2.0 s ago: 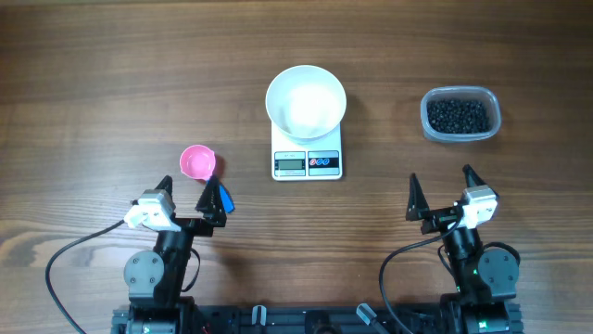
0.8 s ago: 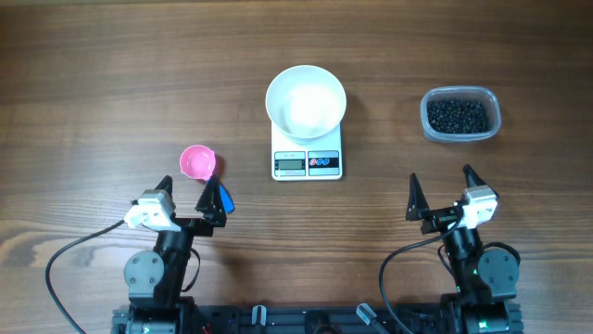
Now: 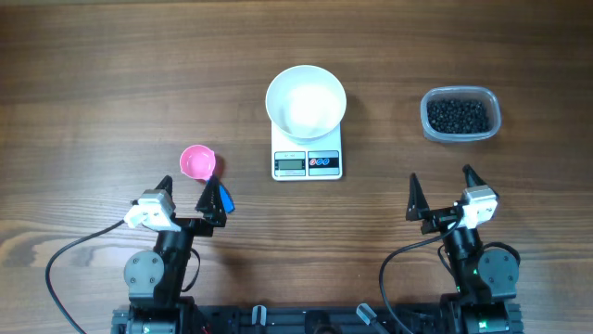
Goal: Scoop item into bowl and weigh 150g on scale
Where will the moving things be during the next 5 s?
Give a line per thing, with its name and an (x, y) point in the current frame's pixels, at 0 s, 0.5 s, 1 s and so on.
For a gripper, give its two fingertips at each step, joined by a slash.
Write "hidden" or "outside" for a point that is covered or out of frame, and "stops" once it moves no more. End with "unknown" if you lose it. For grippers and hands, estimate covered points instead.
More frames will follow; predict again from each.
pink scoop with blue handle: (204, 172) (204, 172) (204, 172) (204, 172) (204, 172) (204, 172) (204, 172) (212, 166) (187, 142) (185, 153) (196, 142)
robot's left gripper: (171, 177)/(214, 177) (170, 177)/(213, 176) (151, 184)/(197, 176) (148, 159)/(196, 144) (148, 159)/(196, 144) (165, 174)/(203, 148) (181, 180)/(204, 160) (195, 171)/(200, 165) (172, 148)/(172, 148) (166, 164)/(166, 163) (179, 150)/(179, 149)
robot's right gripper: (413, 175)/(463, 167) (413, 175)/(463, 167) (413, 175)/(463, 167) (414, 175)/(463, 167) (413, 175)/(463, 167) (413, 175)/(463, 167) (414, 175)/(464, 167) (414, 175)/(464, 167) (414, 175)/(464, 167) (415, 172)/(408, 185) (386, 160)/(401, 175)

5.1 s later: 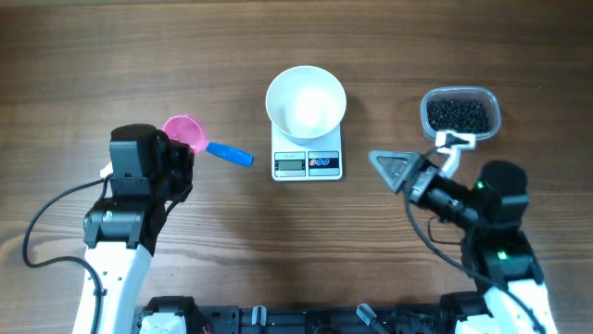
pink scoop with blue handle: (198, 139) (240, 152) (268, 162) (277, 165) (282, 170) (363, 159) (451, 149) (472, 148) (472, 153) stops
robot's left gripper: (187, 150)/(187, 149) (233, 164)/(233, 163) (264, 173)/(265, 172) (273, 177)/(273, 177) (272, 181)/(275, 173) (230, 139)/(263, 119) (288, 118)/(302, 117) (308, 160)/(308, 160) (318, 163)/(318, 163) stops
robot's right gripper: (371, 155)/(385, 167) (282, 183)/(303, 178) (287, 179)/(299, 177) (291, 180)/(297, 179) (294, 180)/(295, 180) (361, 170)/(361, 170) (458, 174)/(459, 174) (472, 171)/(473, 171) (470, 177)/(471, 178) stops

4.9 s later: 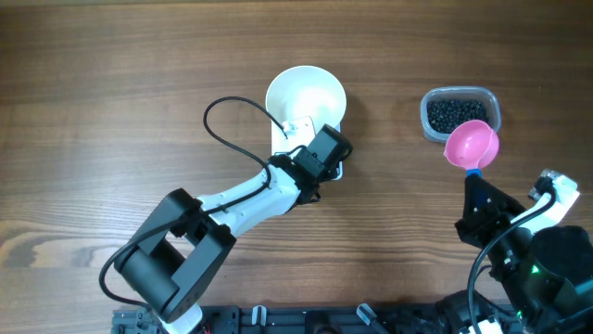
pink scoop with blue handle: (472, 154) (472, 154) (472, 155) (466, 155) (444, 151) (442, 158) (442, 158) (439, 159) (432, 163) (432, 162) (434, 158)
robot's left gripper: (315, 160)/(316, 160) (315, 161)/(315, 161) (311, 166)/(311, 166) (216, 147)/(267, 133) (175, 129)/(233, 154) (202, 158)/(244, 192) (212, 148)/(248, 189) (211, 143)/(246, 180) stops
robot's right gripper: (470, 177)/(471, 178) (470, 177)/(471, 178) (470, 178)/(471, 179) (469, 177)/(469, 177) (441, 168)/(442, 168) (441, 174)/(442, 174) (442, 175)/(442, 175) (438, 176)/(439, 177) stops

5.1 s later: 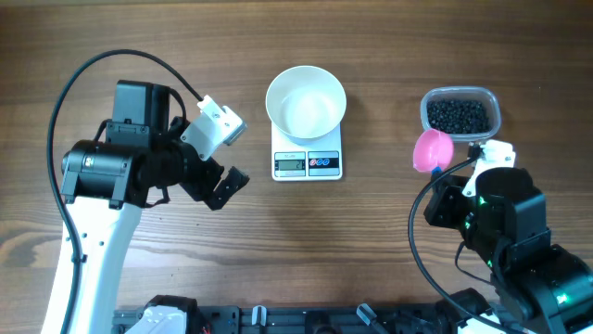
pink scoop with blue handle: (435, 158) (447, 136) (464, 115) (476, 119) (468, 121) (467, 119) (466, 118) (474, 120) (481, 122) (478, 117) (451, 108)
robot's right gripper: (436, 176)/(437, 176) (469, 128)/(470, 128) (474, 113)/(475, 113) (485, 114)/(486, 114) (460, 120)/(461, 120) (458, 124)/(459, 124) (464, 125)/(465, 126) (464, 128)/(465, 129) (483, 131)/(483, 132) (482, 125)/(482, 125) (464, 117)/(464, 117)

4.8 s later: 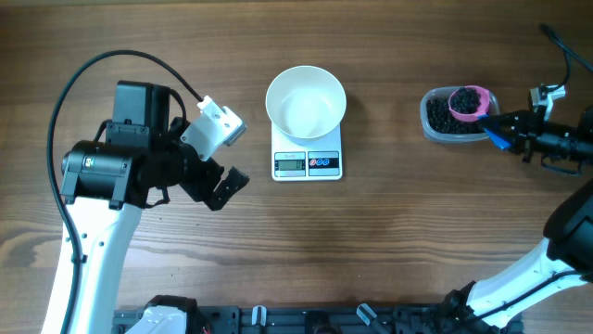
pink scoop with blue handle: (477, 112) (400, 99) (361, 97) (328, 98) (322, 97) (318, 90) (392, 56) (466, 108) (457, 113) (453, 116) (464, 119)
robot's right gripper: (480, 122)/(480, 122) (405, 111)/(405, 112) (356, 104)/(356, 104) (336, 111)/(337, 111) (334, 105)/(335, 105) (329, 102)/(330, 101) (396, 78)/(398, 77) (465, 123)/(466, 123) (478, 118)/(479, 118) (449, 129)/(449, 129) (450, 131)/(451, 132)

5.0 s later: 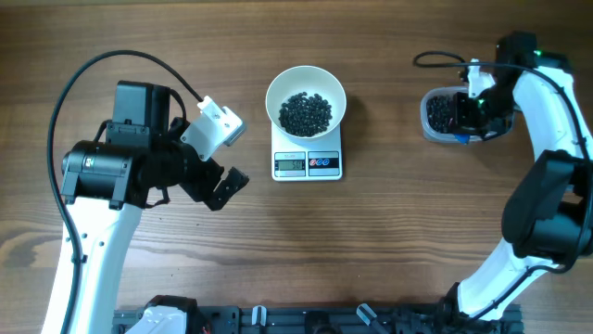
pink scoop with blue handle: (464, 119) (461, 121) (466, 121) (475, 118) (485, 115) (428, 101) (372, 92) (345, 92) (325, 92) (349, 88) (433, 75)
robot's right gripper: (450, 131)/(451, 132) (452, 134)/(453, 134) (461, 128)/(462, 128) (476, 127)/(477, 128) (485, 128)/(485, 129) (447, 108)/(447, 109) (361, 91)/(361, 91) (329, 100)/(330, 100) (331, 109)/(332, 109) (334, 111)/(335, 110) (399, 85)/(400, 85)

